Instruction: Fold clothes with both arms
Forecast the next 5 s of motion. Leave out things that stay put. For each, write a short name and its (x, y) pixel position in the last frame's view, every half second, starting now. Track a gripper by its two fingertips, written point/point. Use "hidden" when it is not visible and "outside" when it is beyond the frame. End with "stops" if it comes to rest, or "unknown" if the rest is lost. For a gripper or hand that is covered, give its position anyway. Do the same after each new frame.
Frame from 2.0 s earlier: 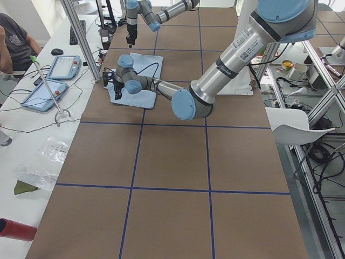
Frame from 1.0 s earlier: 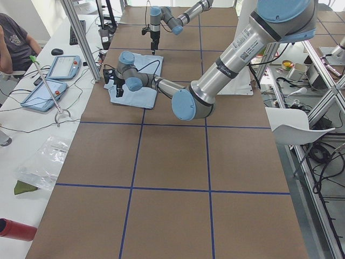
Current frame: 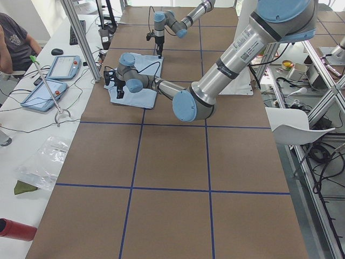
light blue shirt: (136, 81) (144, 75) (152, 70) (162, 65) (174, 63) (186, 62) stops
robot's left gripper: (118, 98)/(116, 87) (118, 98)/(116, 87) (119, 96)/(117, 84) (120, 95)/(118, 84) (121, 95)/(119, 83) (133, 93)/(131, 81) (163, 84)/(158, 74) (175, 84)/(170, 75) (174, 86)/(170, 78) stops
robot's right gripper: (160, 59)/(161, 57) (161, 58)/(161, 58) (172, 48)/(172, 48) (193, 40)/(193, 39) (219, 41)/(219, 41) (211, 43)/(210, 42) (189, 39)/(190, 37) (184, 36)/(185, 35) stops

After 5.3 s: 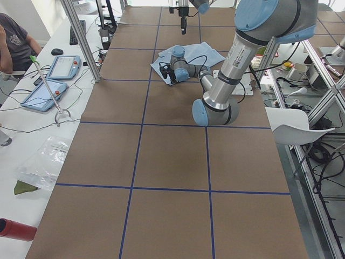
light blue shirt: (186, 62) (177, 66) (169, 70) (160, 74) (156, 76) stops
robot's left gripper: (172, 83)/(171, 82) (167, 81)/(167, 81) (143, 85)/(143, 85) (123, 82)/(123, 82) (117, 81)/(117, 81) (118, 89)/(117, 79) (134, 94)/(132, 82) (168, 92)/(163, 80) (190, 94)/(184, 83) (192, 95)/(186, 86) (192, 93)/(187, 85)
robot's right gripper: (183, 35)/(185, 35) (183, 34)/(184, 34) (181, 34)/(182, 33) (179, 35)/(180, 34) (177, 35)/(179, 34) (174, 37)/(176, 36) (172, 40)/(175, 38) (175, 43)/(177, 41) stops

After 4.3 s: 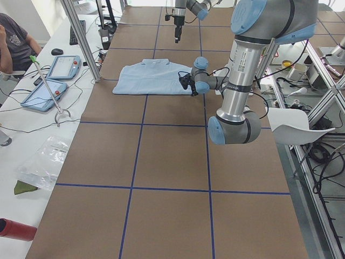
robot's left gripper: (192, 95)/(186, 86) (192, 94)/(186, 85) (192, 92)/(187, 84) (192, 94)/(187, 86) (192, 95)/(188, 87) (192, 94)/(188, 88) (190, 90)/(189, 89) (190, 87)/(190, 87) stops
robot's right gripper: (177, 44)/(179, 41) (177, 43)/(179, 41) (177, 43)/(179, 41) (177, 43)/(179, 41) (177, 43)/(179, 41) (177, 43)/(179, 41) (178, 43)/(179, 41) (182, 51)/(185, 48) (187, 63)/(191, 58) (187, 69)/(192, 64) (188, 72)/(193, 66)

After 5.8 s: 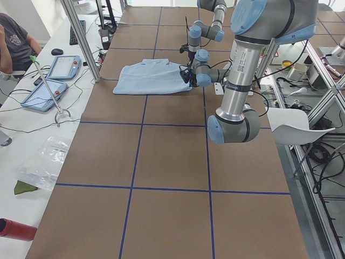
light blue shirt: (154, 77) (154, 77) (158, 77) (167, 77) (177, 78) (175, 79) (173, 80) (170, 80) (168, 80) (166, 80) (165, 79)
robot's left gripper: (190, 86)/(190, 86) (190, 86)/(190, 86) (193, 84)/(193, 84) (205, 77)/(205, 77) (217, 72)/(217, 72) (212, 72)/(211, 71) (193, 75)/(192, 75) (176, 78)/(175, 78) (160, 82)/(160, 81) (152, 86)/(152, 85) (150, 88)/(150, 88)
robot's right gripper: (191, 72)/(193, 70) (191, 70)/(191, 70) (194, 66)/(194, 66) (203, 59)/(203, 59) (210, 53)/(210, 53) (203, 53)/(203, 53) (188, 54)/(188, 54) (172, 53)/(172, 53) (156, 57)/(157, 57) (148, 65)/(148, 65) (147, 67)/(147, 67)

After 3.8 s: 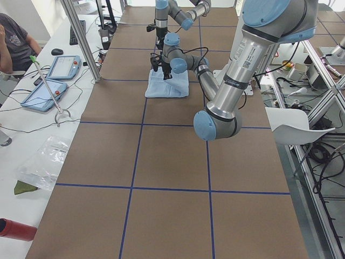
robot's left gripper: (165, 79)/(165, 79) (154, 84)/(154, 84) (151, 87)/(151, 87) (150, 89)/(150, 88) (151, 91)/(149, 85) (147, 95)/(142, 84) (139, 99)/(137, 88) (129, 115)/(132, 102) (127, 156)/(136, 141) (134, 174)/(141, 157) (147, 190)/(152, 171)
robot's right gripper: (162, 55)/(162, 55) (150, 63)/(150, 63) (147, 67)/(147, 66) (147, 67)/(147, 67) (146, 68)/(148, 66) (142, 63)/(148, 60) (141, 45)/(145, 41) (145, 23)/(146, 17) (157, 9)/(156, 4) (166, 6)/(164, 1) (169, 8)/(168, 3)

